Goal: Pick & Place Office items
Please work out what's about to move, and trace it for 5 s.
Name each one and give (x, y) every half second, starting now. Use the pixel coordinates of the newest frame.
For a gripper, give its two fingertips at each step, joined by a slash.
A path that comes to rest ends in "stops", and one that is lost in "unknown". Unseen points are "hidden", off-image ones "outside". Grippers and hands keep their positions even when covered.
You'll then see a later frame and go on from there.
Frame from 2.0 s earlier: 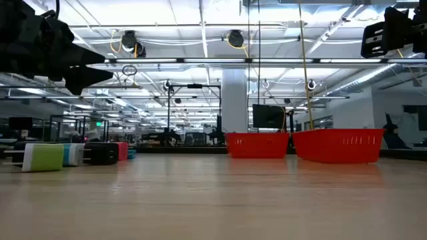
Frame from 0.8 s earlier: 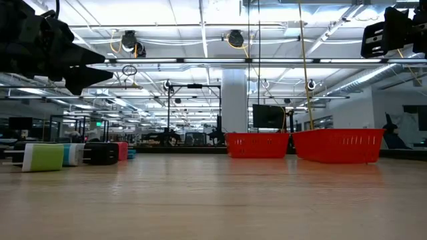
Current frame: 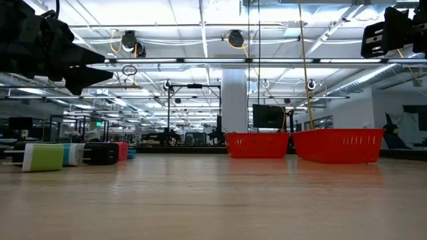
robot's left gripper: (113, 74)/(106, 59) (113, 74)/(106, 60) (113, 74)/(106, 60) (114, 68)/(107, 58) (114, 57)/(107, 47) (114, 53)/(110, 32) (118, 81)/(121, 58) (128, 119)/(146, 110) (119, 147)/(141, 147) (109, 149)/(133, 150) (110, 155)/(134, 157)

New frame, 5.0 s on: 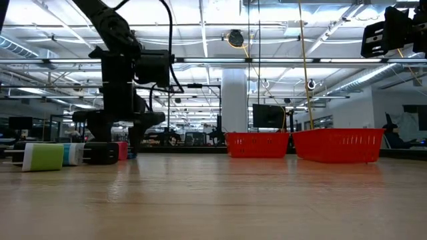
small teal box: (125, 154) (125, 154) (130, 154) (147, 128) (173, 80) (188, 56) (204, 41) (217, 56) (227, 59) stops
robot's left gripper: (110, 155)/(134, 157) (113, 158)/(135, 161) (118, 160)/(131, 162) (141, 128)/(150, 129) (184, 71)/(190, 67) (201, 39)/(200, 45) (197, 40)/(197, 49) (215, 51)/(214, 62) (222, 55)/(222, 67) stops
robot's right gripper: (426, 9)/(390, 22) (426, 9)/(390, 22) (426, 9)/(390, 22) (426, 9)/(390, 22) (426, 9)/(390, 22) (426, 9)/(390, 22) outside/(382, 13) (331, 49)/(327, 60) (304, 56)/(302, 73) (249, 46)/(253, 66) (227, 47)/(230, 67)

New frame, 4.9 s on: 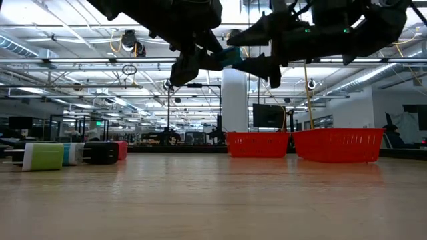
small teal box: (226, 57) (227, 55) (228, 52) (243, 54) (269, 59) (280, 60) (281, 59) (282, 58) (282, 60) (275, 71) (259, 95)
robot's left gripper: (222, 52)/(221, 67) (222, 52)/(222, 67) (221, 50)/(222, 64) (213, 16)/(219, 30) outside (162, 14)/outside (118, 8)/outside (108, 29)/(93, 10) (112, 44)/(101, 29) stops
robot's right gripper: (228, 45)/(232, 66) (227, 49)/(229, 61) (228, 54)/(229, 58) (244, 45)/(244, 49) (273, 56)/(274, 60) (282, 58)/(282, 61) (282, 58)/(282, 61) (282, 57)/(282, 61) (282, 58)/(282, 61) (278, 72)/(279, 74) (255, 98)/(256, 100)

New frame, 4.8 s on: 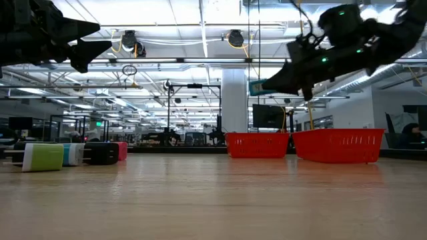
small teal box: (264, 87) (253, 108) (249, 118) (250, 121) (252, 122) (253, 122) hidden hidden hidden hidden hidden
robot's right gripper: (263, 88)/(264, 90) (250, 112)/(252, 113) (251, 116)/(253, 117) (253, 120)/(254, 121) (255, 121)/(257, 121) (255, 121)/(257, 121) (255, 121)/(257, 122) (254, 121)/(257, 122) (255, 122)/(258, 123) (248, 107)/(251, 108) (245, 51)/(244, 56)

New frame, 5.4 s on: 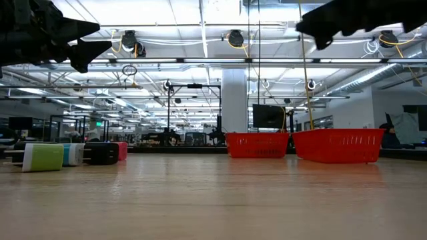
robot's left gripper: (112, 44)/(100, 27) (112, 43)/(101, 28) (112, 43)/(101, 28) (99, 19)/outside (107, 28)/(83, 9) (129, 69)/(120, 44) (134, 56)/(128, 27) (144, 86)/(145, 60) (94, 115)/(107, 108) (77, 141)/(95, 138) (75, 159)/(92, 162)
robot's right gripper: (304, 18)/(298, 26) (327, 38)/(320, 45) (328, 50)/(321, 56) (328, 50)/(321, 55) (327, 49)/(321, 53) (327, 49)/(321, 54) (327, 48)/(321, 53) (323, 52)/(318, 57) (321, 58)/(316, 62) stops

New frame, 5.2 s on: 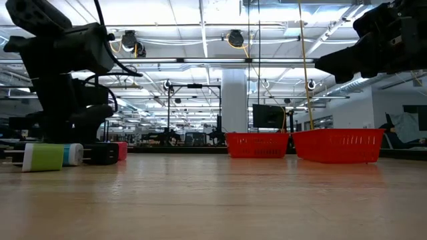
purple and white charger: hidden hidden hidden (173, 69) (216, 43) (220, 46) (220, 44) (221, 42) stops
pink charger: (119, 151) (121, 151) (123, 151) (132, 151) stops
robot's left gripper: (74, 159)/(92, 162) (82, 157)/(93, 159) (102, 145)/(110, 146) (182, 74)/(187, 66) (222, 52)/(226, 37) (227, 56)/(230, 37) (227, 56)/(230, 37) (228, 52)/(231, 32) (232, 49)/(236, 29) (232, 48)/(236, 27) (230, 43)/(233, 11)
robot's right gripper: (320, 58)/(316, 62) (320, 58)/(316, 62) (317, 62)/(313, 65) (308, 55)/(303, 58) (279, 55)/(273, 54) (241, 51)/(233, 43) (231, 36)/(223, 27) (230, 36)/(223, 27) (230, 36)/(224, 28) (230, 37)/(225, 32) (230, 44)/(225, 39)

